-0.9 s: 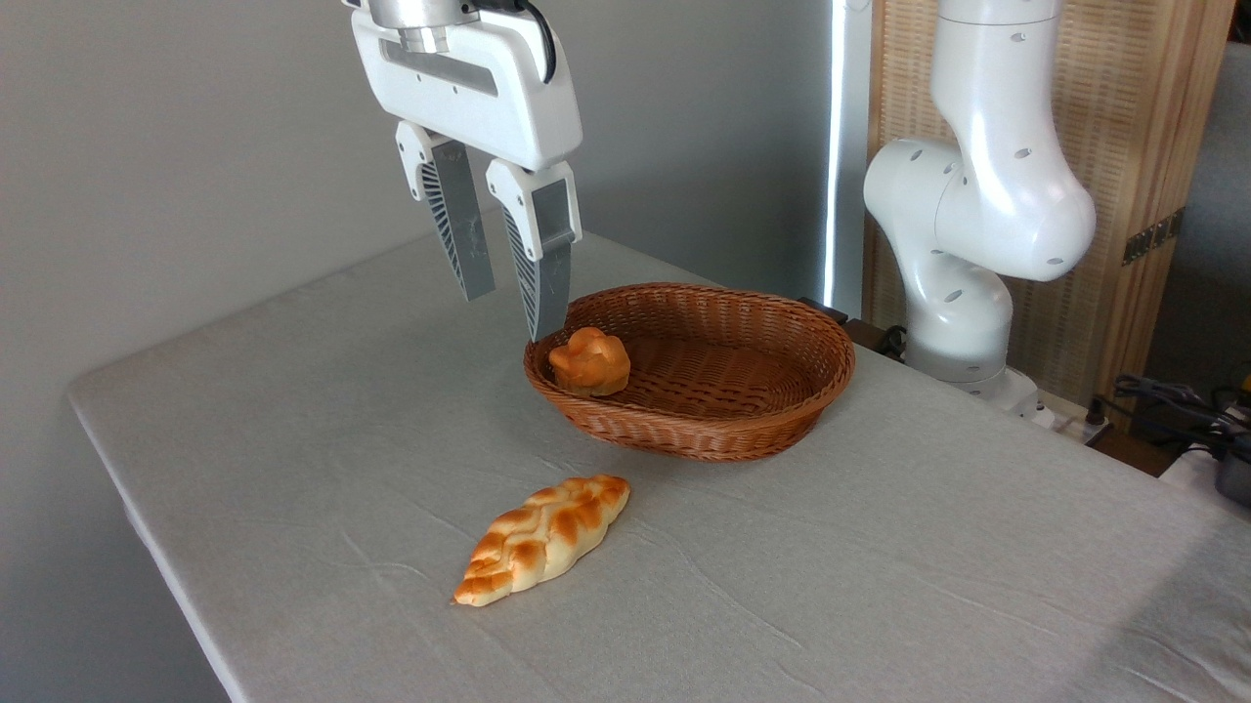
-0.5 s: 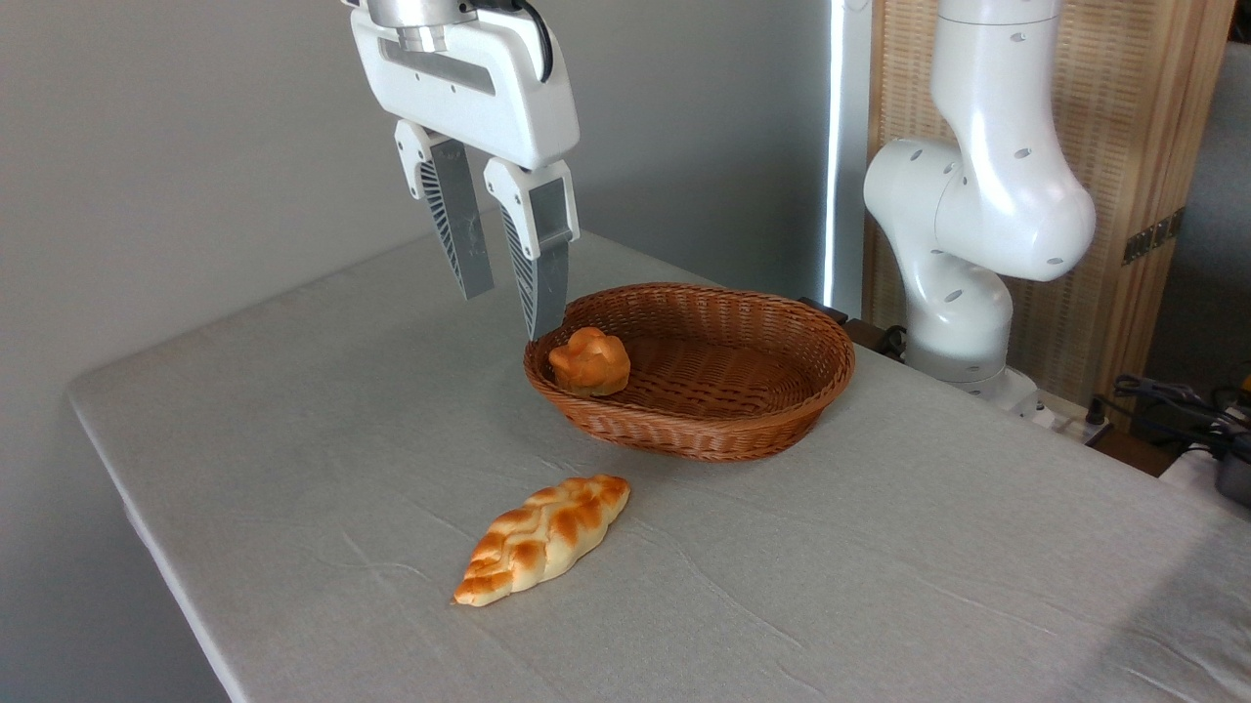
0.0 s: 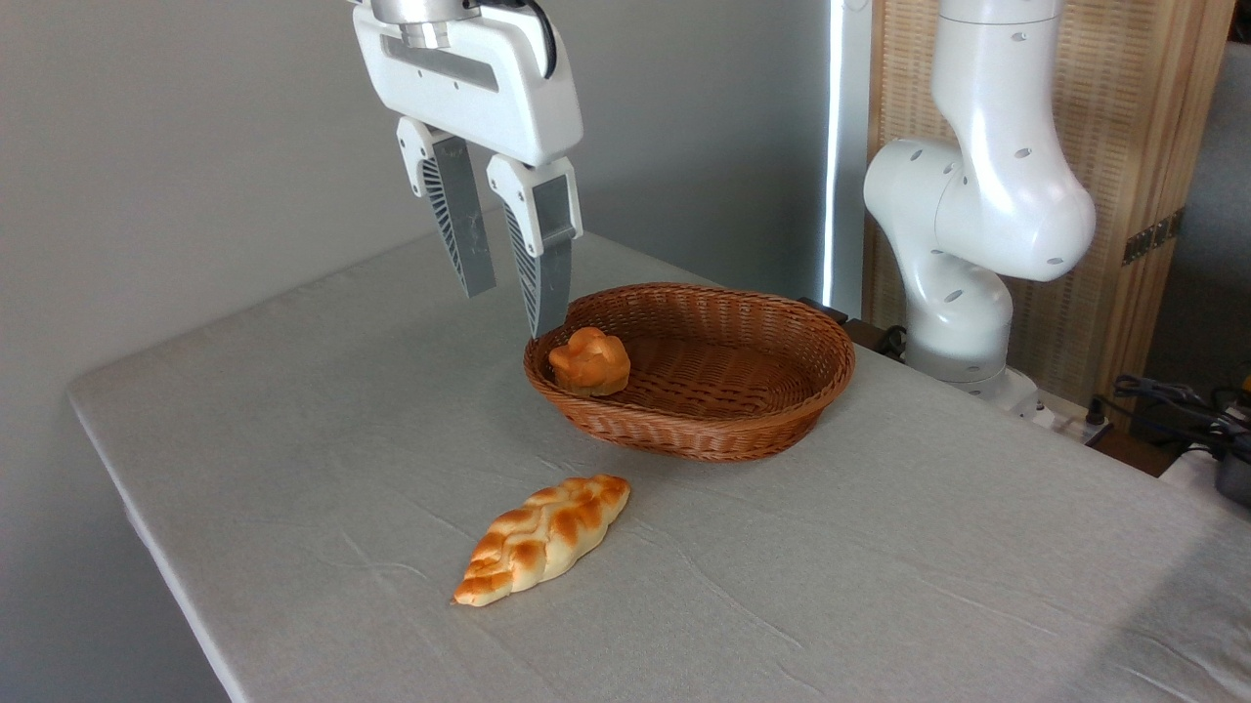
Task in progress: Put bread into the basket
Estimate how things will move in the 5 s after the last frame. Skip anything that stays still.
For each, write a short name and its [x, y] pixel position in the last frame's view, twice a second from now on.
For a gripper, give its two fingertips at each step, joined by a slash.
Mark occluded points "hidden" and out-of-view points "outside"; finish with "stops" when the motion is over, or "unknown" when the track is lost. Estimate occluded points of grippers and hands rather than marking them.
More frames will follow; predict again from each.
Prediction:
braided bread loaf: [543, 537] [543, 537] [543, 537] [543, 537] [543, 537] [543, 537] [540, 538] [538, 539] [558, 498] [593, 431] [627, 363]
white robot gripper with gray fingers: [483, 293]/[549, 332] [497, 353]/[563, 398] [510, 420]/[568, 467] [520, 466]/[572, 515] [529, 487]/[579, 536] [543, 498]/[591, 544] [540, 505]/[587, 551] [534, 510]/[579, 557] [554, 470]/[599, 514] [588, 401]/[632, 439] [622, 332]/[665, 364]

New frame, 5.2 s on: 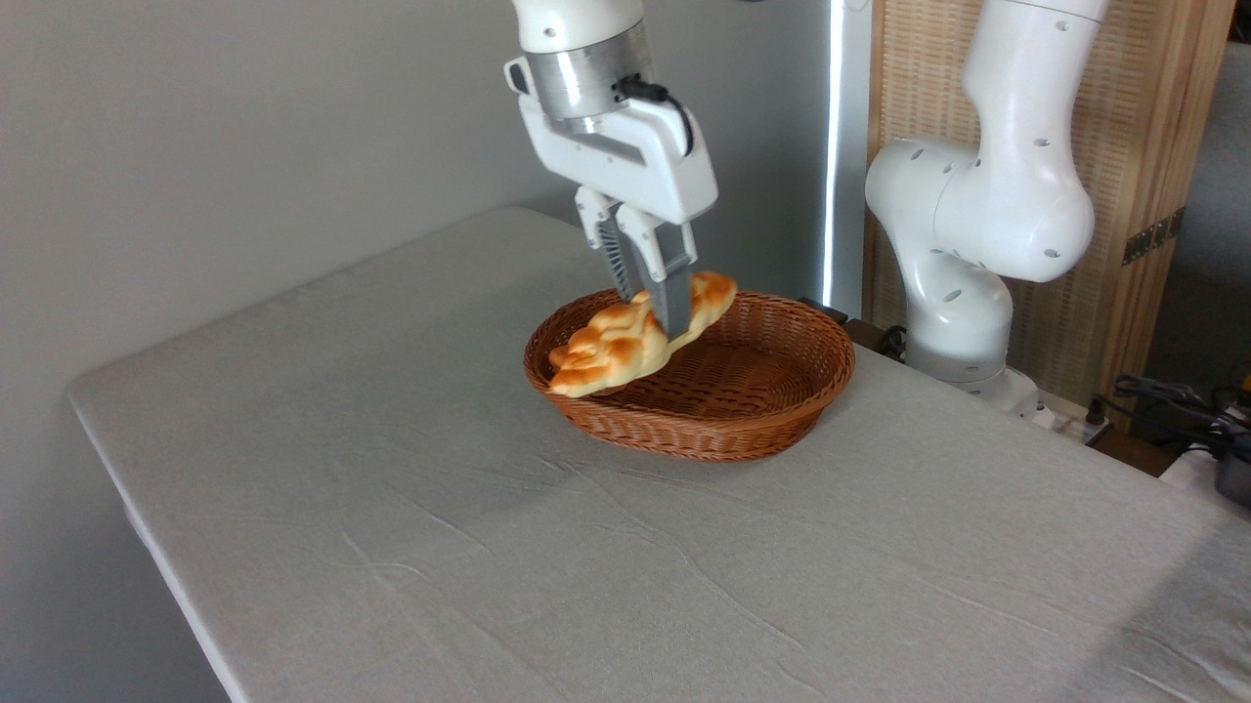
braided bread loaf: [641, 336] [695, 360] [749, 385] stops
white robot gripper with gray fingers: [635, 305]/[678, 334] [672, 316]/[716, 345] [710, 328]/[754, 355] [622, 316]/[675, 350] [535, 304]/[595, 345] [482, 300]/[547, 344] [480, 307]/[546, 351] stops

